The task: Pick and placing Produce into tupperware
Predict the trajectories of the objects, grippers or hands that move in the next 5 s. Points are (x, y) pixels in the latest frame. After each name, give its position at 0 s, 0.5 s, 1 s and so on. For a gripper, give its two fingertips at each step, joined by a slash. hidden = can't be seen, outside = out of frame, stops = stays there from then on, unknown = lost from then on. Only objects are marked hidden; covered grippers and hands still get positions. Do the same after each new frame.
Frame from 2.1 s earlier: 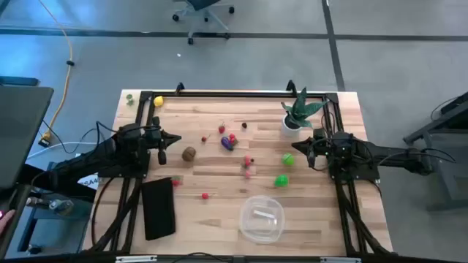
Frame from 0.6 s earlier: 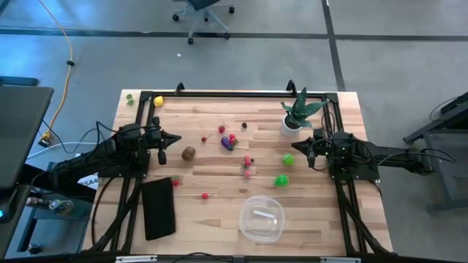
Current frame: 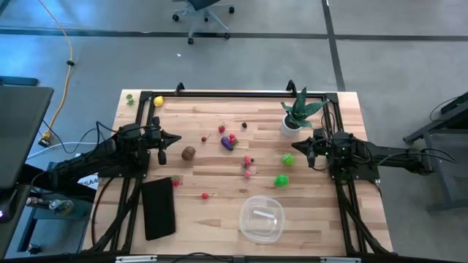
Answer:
clear plastic container: (262, 219) (262, 219) (262, 219) (262, 219) (262, 219) (262, 219) (251, 206) (245, 193) (240, 183) (236, 174) (234, 177)
small pinkish-red toy fruit: (247, 159) (247, 159) (247, 159) (247, 159) (247, 159) (247, 159) (247, 159) hidden hidden hidden (252, 146)
red toy strawberry: (246, 164) (246, 164) (246, 164) (246, 164) (246, 164) (246, 164) hidden hidden hidden hidden (249, 150)
small pink toy fruit: (248, 174) (248, 174) (248, 174) (248, 174) (248, 174) (248, 174) hidden hidden hidden hidden (244, 156)
robot's right gripper: (291, 145)/(291, 145) (291, 141)/(291, 141) (310, 137)/(310, 137) (284, 156)/(284, 156) (265, 199)/(265, 199) (257, 207)/(257, 207) (243, 191)/(243, 191) (232, 177)/(232, 177) (226, 162)/(226, 162) (226, 168)/(226, 168) (235, 197)/(235, 197)

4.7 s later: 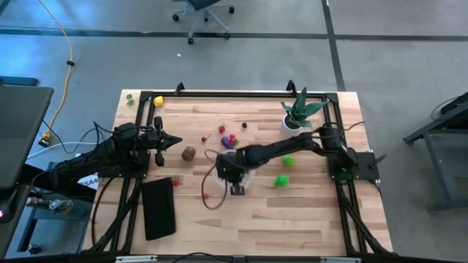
clear plastic container: (235, 171) (233, 181) stops
robot's right gripper: (229, 183)/(229, 183) (236, 199)/(236, 199) (245, 175)/(245, 175) (280, 156)/(280, 156) (297, 164)/(297, 164) (297, 161)/(299, 161) (291, 150)/(300, 152) (286, 154)/(297, 157) (285, 155)/(295, 158) (284, 156)/(294, 160) (282, 158)/(293, 162)

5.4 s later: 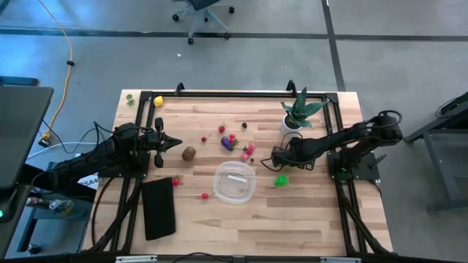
light green round toy produce: hidden hidden hidden (249, 151) hidden hidden hidden hidden hidden hidden (239, 175)
robot's right gripper: (283, 159)/(293, 163) (283, 159)/(293, 162) (277, 157)/(287, 159) (244, 155)/(251, 149) (231, 172)/(237, 164) (232, 180)/(237, 171) (232, 180)/(238, 170) (231, 181)/(237, 168) (242, 177)/(248, 163) (265, 183)/(272, 169) (285, 187)/(284, 172)

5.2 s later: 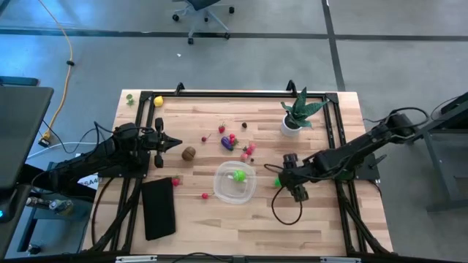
clear plastic container: (235, 182) (235, 182) (235, 182) (235, 182) (235, 182) (235, 182) (235, 182) (235, 182) (237, 185) (242, 190) (243, 190)
robot's right gripper: (286, 189)/(282, 174) (287, 186)/(281, 173) (284, 189)/(278, 176) (283, 188)/(278, 177) (282, 187)/(278, 177) (261, 179)/(260, 169) (235, 181)/(235, 170) (233, 193)/(232, 183) (245, 201)/(244, 191) stops

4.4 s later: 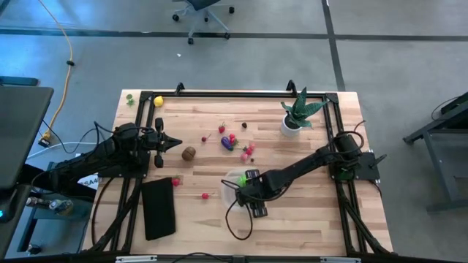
robot's right gripper: (250, 201)/(249, 191) (249, 202)/(247, 189) (241, 188)/(242, 175) (252, 149)/(259, 143) (251, 146)/(258, 141) (249, 147)/(256, 143) (252, 151)/(259, 146) (252, 150)/(258, 146) (252, 151)/(256, 147) (253, 150)/(256, 148) (248, 154)/(250, 151)

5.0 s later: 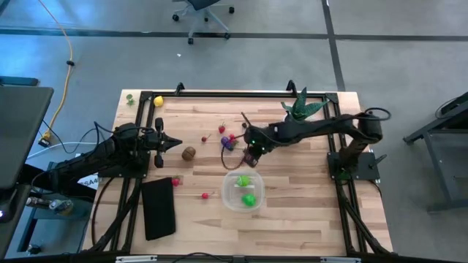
robot's right gripper: (248, 154)/(250, 151) (251, 179)/(252, 175) (254, 187)/(254, 183) (253, 188)/(254, 182) (251, 188)/(252, 180) (248, 153)/(252, 146) (249, 155)/(250, 148) (247, 156)/(248, 149) stops

